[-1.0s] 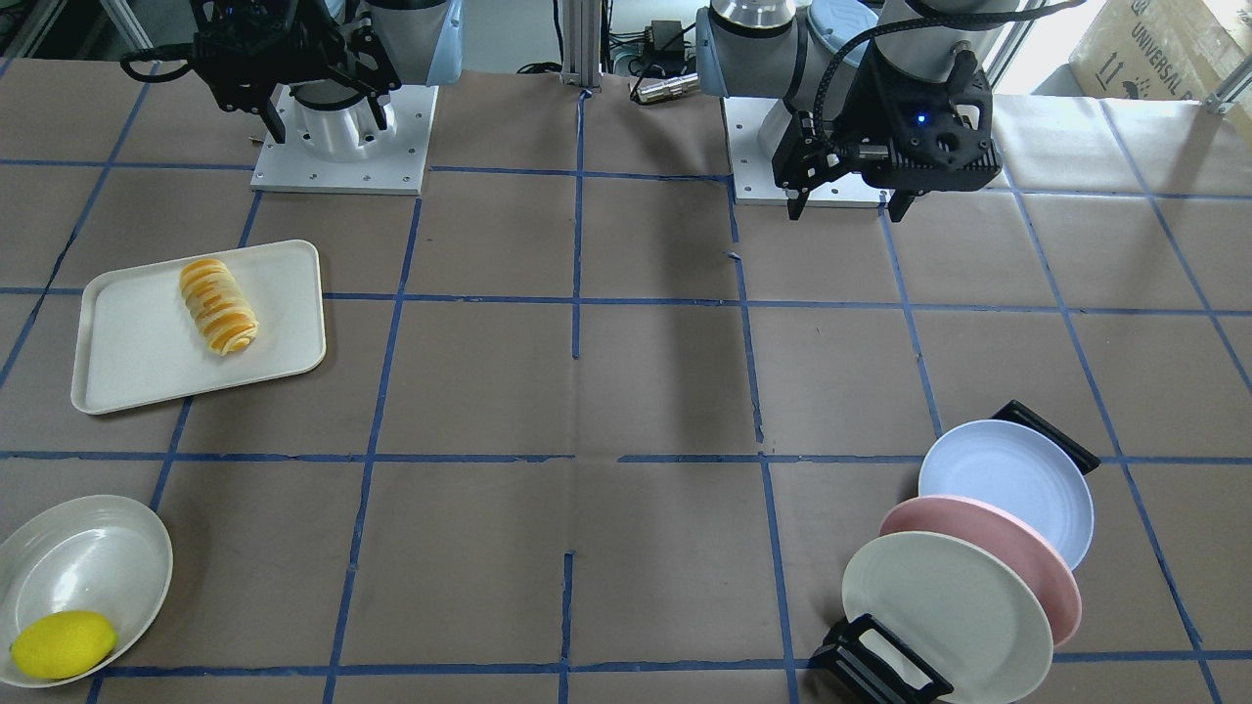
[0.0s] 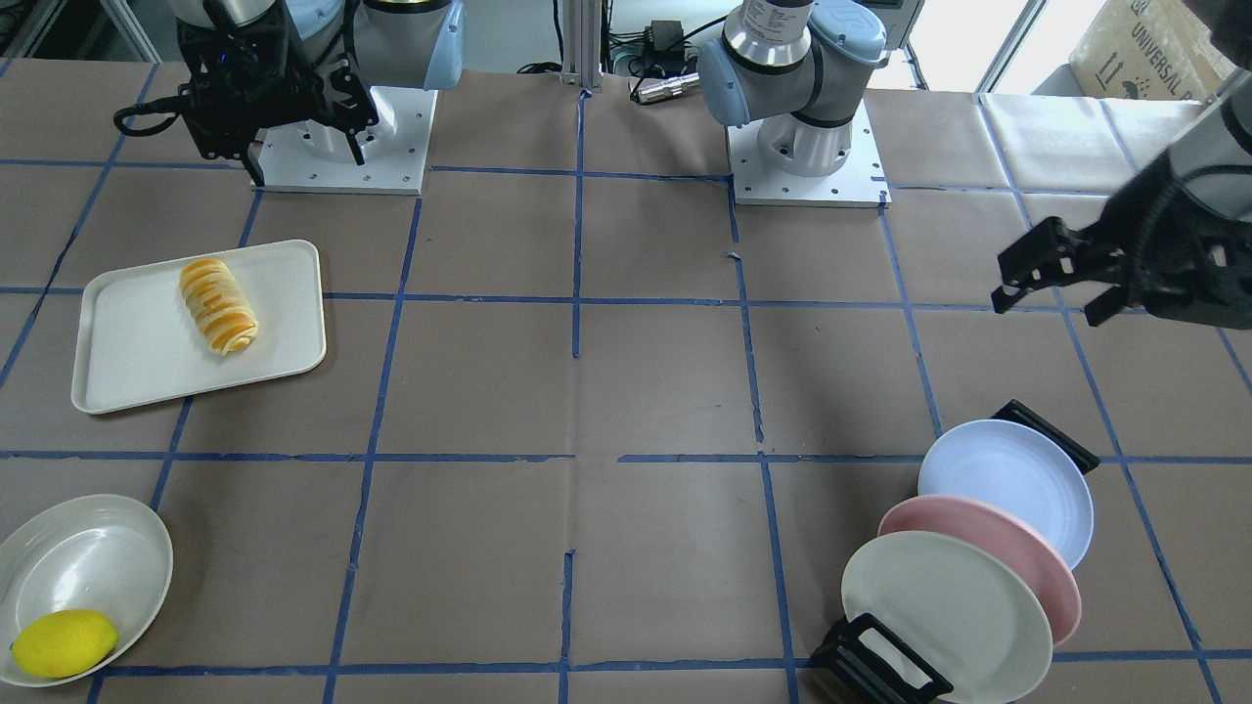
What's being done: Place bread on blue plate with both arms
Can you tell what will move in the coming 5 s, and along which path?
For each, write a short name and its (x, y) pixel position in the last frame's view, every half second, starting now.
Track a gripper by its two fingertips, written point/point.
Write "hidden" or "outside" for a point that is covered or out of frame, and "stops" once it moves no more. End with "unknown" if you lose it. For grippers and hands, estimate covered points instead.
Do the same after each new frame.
striped bread roll: (219, 305) (219, 305) (219, 305) (219, 305) (219, 305) (219, 305) (210, 296) (199, 286) (193, 274) (226, 237) (260, 200)
blue plate: (1005, 495) (1005, 495) (1005, 495) (1005, 495) (1010, 493) (1017, 491) (990, 442) (960, 390) (920, 346) (794, 381) (668, 417)
robot's left gripper: (1081, 317)/(995, 306) (1165, 431)/(1096, 413) (1142, 507)/(1087, 491) (1081, 515)/(1041, 503) (1065, 511)/(1053, 507) (1086, 510)/(1083, 509) (1105, 489)/(1102, 488) (1119, 426)/(1117, 424) (999, 356)/(996, 355) (799, 365)/(795, 364) (681, 433)/(677, 432)
robot's right gripper: (357, 162)/(267, 181) (264, 223)/(181, 250) (226, 269)/(151, 298) (233, 284)/(166, 315) (249, 282)/(185, 312) (252, 290)/(193, 318) (234, 303)/(203, 317) (216, 296)/(210, 298) (190, 280)/(184, 282) (181, 243)/(174, 244) (236, 194)/(227, 195)

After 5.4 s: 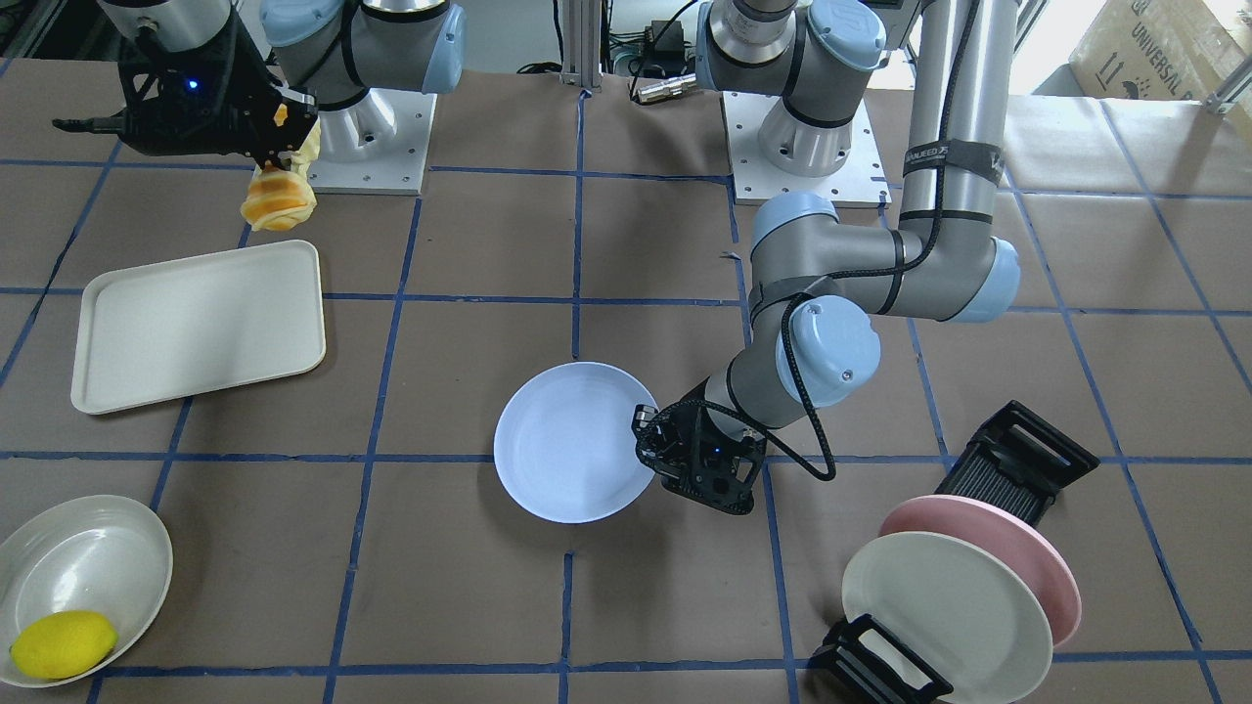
striped bread roll: (284, 174) (324, 165) (395, 223) (470, 290) (532, 358) (568, 430) (583, 456) stops
robot's left gripper: (652, 459)/(649, 458) (660, 465)/(631, 454) (782, 409)/(710, 392) (891, 308)/(804, 299) (930, 261)/(833, 253) (933, 246)/(837, 239) stops
robot's right gripper: (285, 172)/(277, 173) (329, 156)/(321, 156) (351, 156)/(343, 156) (450, 236)/(443, 238) (541, 352)/(535, 354) (575, 419)/(565, 423) (587, 432)/(546, 447) (572, 418)/(496, 443) (440, 340)/(349, 361) (342, 209)/(245, 218) (359, 153)/(266, 162)

